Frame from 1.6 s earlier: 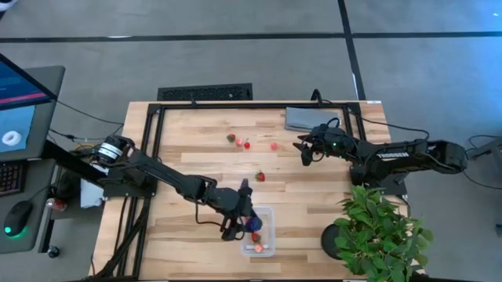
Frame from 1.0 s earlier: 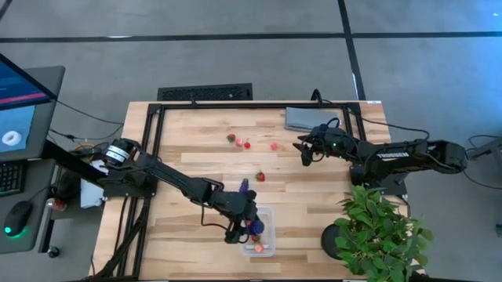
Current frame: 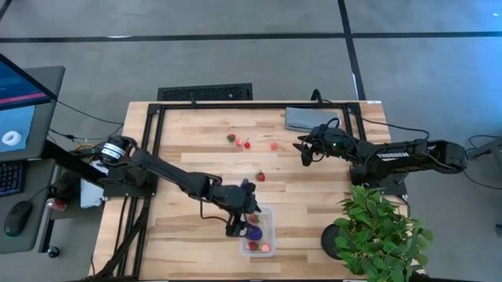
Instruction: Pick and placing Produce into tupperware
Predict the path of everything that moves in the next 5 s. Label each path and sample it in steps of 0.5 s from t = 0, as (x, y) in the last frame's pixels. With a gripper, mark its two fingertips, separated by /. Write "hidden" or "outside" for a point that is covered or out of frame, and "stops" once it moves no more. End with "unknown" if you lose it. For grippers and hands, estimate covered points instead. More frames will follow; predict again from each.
red toy strawberry: hidden hidden (218, 197) (218, 197) (218, 197) (218, 197) (218, 197) (218, 197) (219, 196) (224, 196) (228, 188)
robot's left gripper: (261, 212)/(257, 227) (234, 192)/(231, 206) (219, 191)/(218, 204) (214, 189)/(214, 202) (217, 189)/(217, 202) (220, 192)/(219, 205) (220, 193)/(219, 203) (219, 192)/(219, 201) (220, 194)/(219, 200) (225, 194)/(225, 200) (229, 185)/(229, 192)

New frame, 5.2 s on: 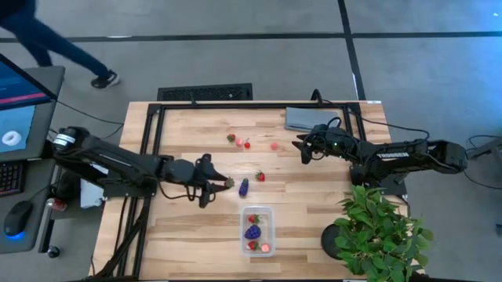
red toy strawberry: (229, 183) (229, 190) (232, 201) (244, 216) (253, 222) stops
robot's left gripper: (229, 180)/(229, 187) (228, 188)/(227, 195) (232, 198)/(231, 206) (245, 217)/(244, 224) (252, 217)/(251, 224) (250, 216)/(248, 223) (251, 213)/(249, 221) (253, 209)/(250, 220) (247, 189)/(245, 200) (215, 149)/(217, 161) (196, 138)/(200, 148)
robot's right gripper: (292, 142)/(297, 136) (292, 142)/(297, 135) (292, 141)/(297, 135) (292, 142)/(297, 136) (290, 145)/(295, 139) (290, 146)/(295, 140) (291, 145)/(295, 139) (290, 147)/(294, 140) (289, 151)/(293, 144) (281, 161)/(284, 151) (272, 152)/(278, 143)

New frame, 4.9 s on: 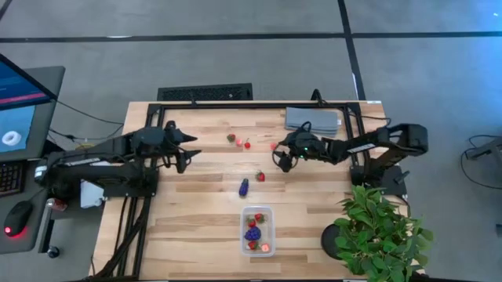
robot's left gripper: (198, 139)/(201, 150) (192, 133)/(197, 143) (191, 128)/(196, 137) stops
robot's right gripper: (273, 152)/(279, 143) (272, 145)/(278, 137) (272, 148)/(278, 139) (273, 148)/(278, 140) (272, 146)/(278, 137) (273, 146)/(281, 140) (269, 153)/(279, 150) (270, 146)/(280, 142) (266, 137)/(274, 135) (269, 134)/(278, 132) (273, 138)/(282, 134)

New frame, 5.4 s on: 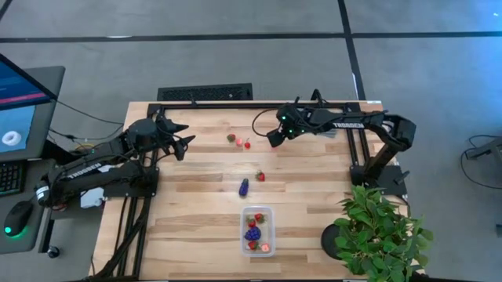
robot's right gripper: (272, 137)/(281, 133) (268, 146)/(277, 141) (269, 147)/(279, 142) (270, 148)/(278, 143) (271, 147)/(277, 144) (272, 147)/(276, 144) (272, 147)/(276, 144) (269, 147)/(274, 144) (261, 151)/(265, 149) (255, 153)/(258, 150) (247, 155)/(248, 152)

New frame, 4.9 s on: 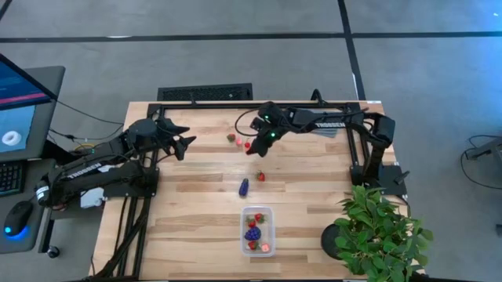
small pink toy fruit: hidden hidden (249, 175) (254, 190) (258, 204) (259, 213) (259, 217) (263, 230) (264, 234) stops
robot's left gripper: (190, 129)/(196, 137) (192, 131)/(197, 138) (193, 134)/(198, 141) (195, 138)/(200, 144) (197, 140)/(201, 146) (196, 143)/(201, 149) (196, 143)/(200, 149) (195, 144)/(200, 150) (194, 146)/(199, 152) (196, 148)/(201, 158) (194, 141)/(200, 151)
robot's right gripper: (247, 153)/(249, 151) (247, 163)/(247, 161) (249, 177)/(249, 174) (253, 188)/(252, 185) (260, 206)/(258, 203) (261, 219)/(259, 214) (260, 221)/(257, 215) (260, 222)/(257, 213) (253, 209)/(250, 199) (252, 164)/(254, 153) (244, 147)/(250, 137)

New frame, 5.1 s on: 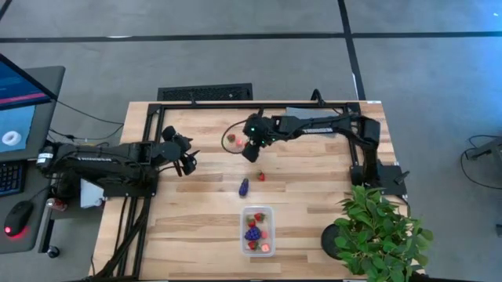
robot's right gripper: (246, 148)/(252, 139) (248, 152)/(254, 143) (261, 167)/(266, 157) (262, 177)/(267, 167) (257, 179)/(260, 168) (258, 182)/(261, 172) (263, 182)/(265, 171) (263, 182)/(265, 171) (262, 184)/(263, 173) stops

